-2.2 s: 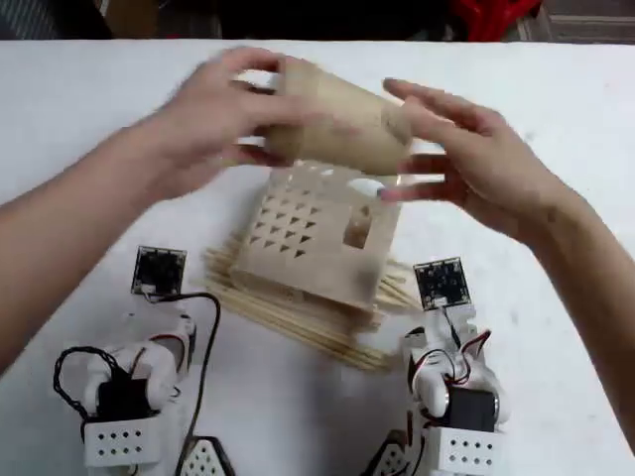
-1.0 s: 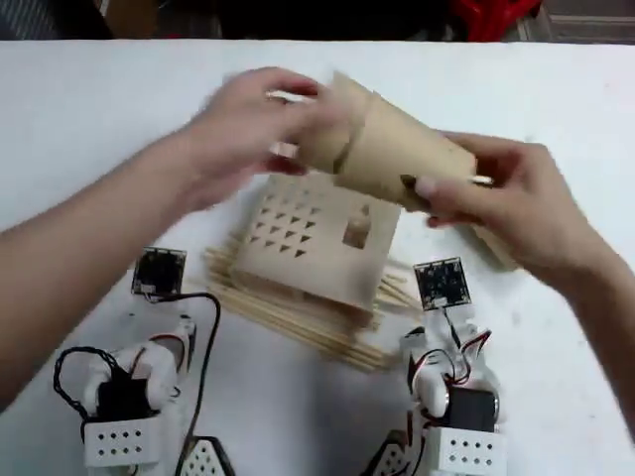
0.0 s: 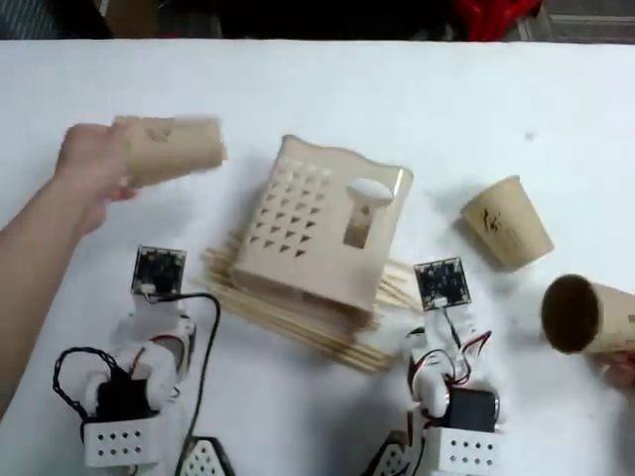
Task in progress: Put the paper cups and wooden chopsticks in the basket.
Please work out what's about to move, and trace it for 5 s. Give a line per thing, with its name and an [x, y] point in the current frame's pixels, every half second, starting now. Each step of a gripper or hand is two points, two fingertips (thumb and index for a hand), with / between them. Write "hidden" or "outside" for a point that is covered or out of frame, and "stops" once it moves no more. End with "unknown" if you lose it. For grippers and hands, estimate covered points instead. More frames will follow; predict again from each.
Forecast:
brown paper cup: [596, 315] [547, 317] [547, 321] stops
brown paper cup: [174, 149] [199, 167] [198, 146] [197, 132] [199, 149] stops
brown paper cup: [168, 150] [193, 167] [149, 145] [121, 141] [154, 206] [157, 240] [159, 261] stops
brown paper cup: [163, 151] [189, 167] [143, 145] [114, 141] [148, 206] [94, 227] [86, 220] [122, 194] stops
hand on the left: [129, 149]/[123, 127] [165, 151]/[147, 143] [133, 142]/[107, 129] [111, 151]/[80, 130] [133, 233]/[104, 191] [72, 241]/[65, 201] [58, 216]/[60, 184] [102, 201]/[101, 184] [99, 251]/[102, 239] [75, 258]/[73, 244] outside
hand on the right: [631, 337]/[607, 361] [601, 315]/[582, 298] [606, 313]/[591, 308] [610, 310]/[598, 315] [610, 310]/[598, 315] [610, 310]/[598, 315] [610, 310]/[598, 315] [610, 310]/[598, 315] [610, 310]/[598, 315] outside outside

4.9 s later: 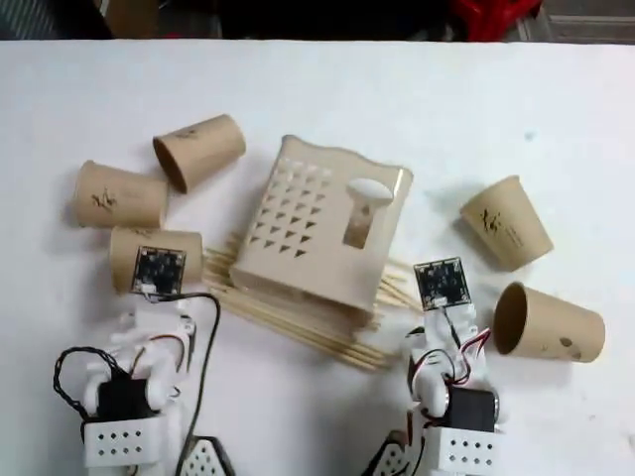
right gripper: [421, 324]/[432, 322] [421, 324]/[432, 322] [421, 324]/[432, 322] [421, 324]/[432, 322] [421, 324]/[432, 322] [419, 325]/[430, 323] [409, 329]/[419, 326] [399, 334]/[409, 329] [404, 324]/[414, 318] [419, 304]/[430, 299] [367, 238]/[392, 224]

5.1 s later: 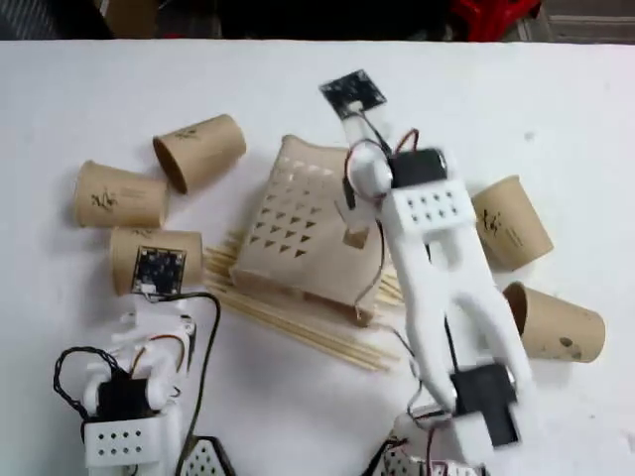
beige plastic basket: [320, 233] [322, 244] [323, 256] [319, 233] [323, 177] [336, 133] [341, 122] [344, 115] [346, 112] [344, 118] [342, 123]
left gripper: [164, 312]/[174, 313] [164, 312]/[174, 313] [164, 312]/[174, 313] [164, 312]/[174, 313] [151, 304]/[162, 307] [155, 271]/[169, 276] [219, 210]/[234, 218] [265, 173]/[280, 181] [268, 166]/[283, 174] [264, 164]/[279, 172] [260, 163]/[276, 171]
right gripper: [353, 222]/[382, 206] [358, 221]/[382, 210] [363, 221]/[382, 213] [369, 201]/[385, 198] [378, 148]/[393, 145] [389, 112]/[404, 110] [393, 106]/[408, 105] [394, 110]/[409, 108] [392, 120]/[409, 118] [388, 136]/[407, 134] [383, 153]/[405, 150]

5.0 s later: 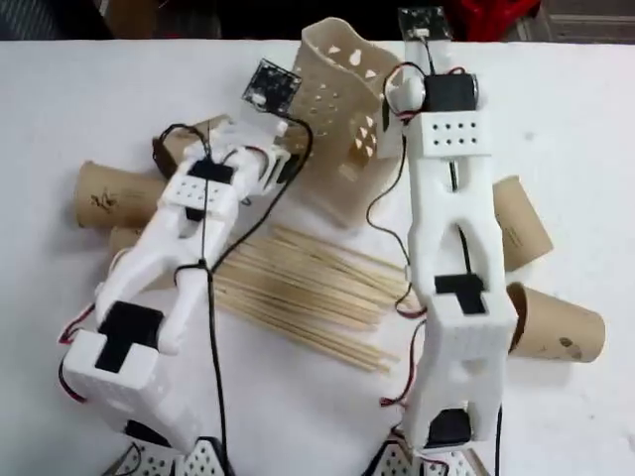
beige plastic basket: [342, 123] [332, 127] [333, 134] [335, 130] [331, 130] [320, 118] [333, 127] [338, 131] stops
left gripper: [260, 163]/[276, 171] [257, 168]/[273, 175] [242, 165]/[258, 171] [198, 111]/[219, 116] [234, 97]/[261, 103] [252, 105]/[269, 108] [263, 112]/[280, 116] [255, 107]/[278, 112] [220, 102]/[245, 108] [198, 134]/[223, 140] [192, 184]/[220, 194]
right gripper: [383, 153]/[405, 150] [367, 195]/[389, 190] [356, 220]/[373, 211] [356, 220]/[373, 211] [363, 217]/[379, 209] [397, 209]/[413, 203] [441, 226]/[457, 222] [472, 249]/[490, 246] [497, 291]/[521, 285] [516, 314]/[541, 308] [530, 318]/[551, 316]

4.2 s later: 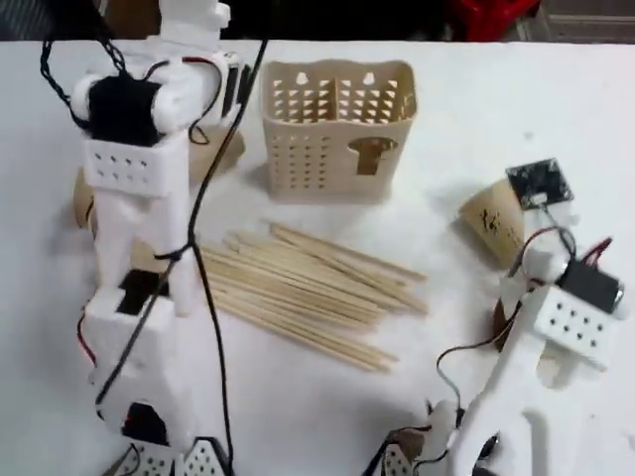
brown paper cup: [507, 223] [507, 223] [507, 223] [507, 223] [507, 223] [507, 223] [507, 223] [507, 223] [507, 223] [507, 224] [530, 229]
brown paper cup: [548, 323] [547, 322] [546, 321] [536, 285] [464, 124] [387, 51] [370, 79] [373, 107] stops
left gripper: [202, 103]/[225, 108] [196, 154]/[222, 162] [189, 204]/[218, 216] [184, 245]/[215, 259] [186, 249]/[218, 263] [189, 254]/[222, 269] [189, 254]/[222, 269] [188, 253]/[222, 269] [186, 249]/[222, 269] stops
right gripper: [507, 311]/[535, 303] [522, 316]/[545, 312] [536, 320]/[555, 320] [540, 295]/[556, 298] [481, 158]/[497, 160] [413, 79]/[427, 83] [395, 84]/[413, 89] [405, 96]/[433, 103] [459, 144]/[494, 149] [481, 183]/[517, 183] [511, 211]/[538, 208]

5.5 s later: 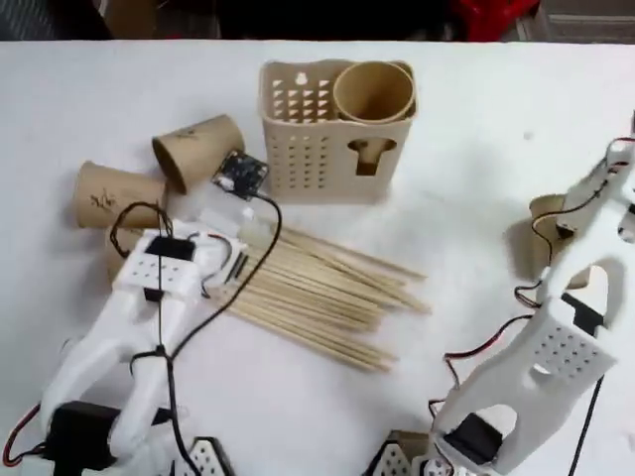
brown paper cup: [562, 241] [562, 241] [562, 241] [562, 241] [560, 240] [558, 240] [557, 239] [538, 260] [533, 261] [497, 206] [431, 123]
right gripper: [561, 230]/[581, 226] [587, 206]/[610, 211] [575, 194]/[602, 205] [573, 193]/[591, 204] [579, 197]/[596, 207] [585, 200]/[600, 210] [590, 203]/[604, 213] [555, 246]/[568, 255] [544, 262]/[558, 271] [508, 218]/[523, 226] [444, 146]/[461, 152]

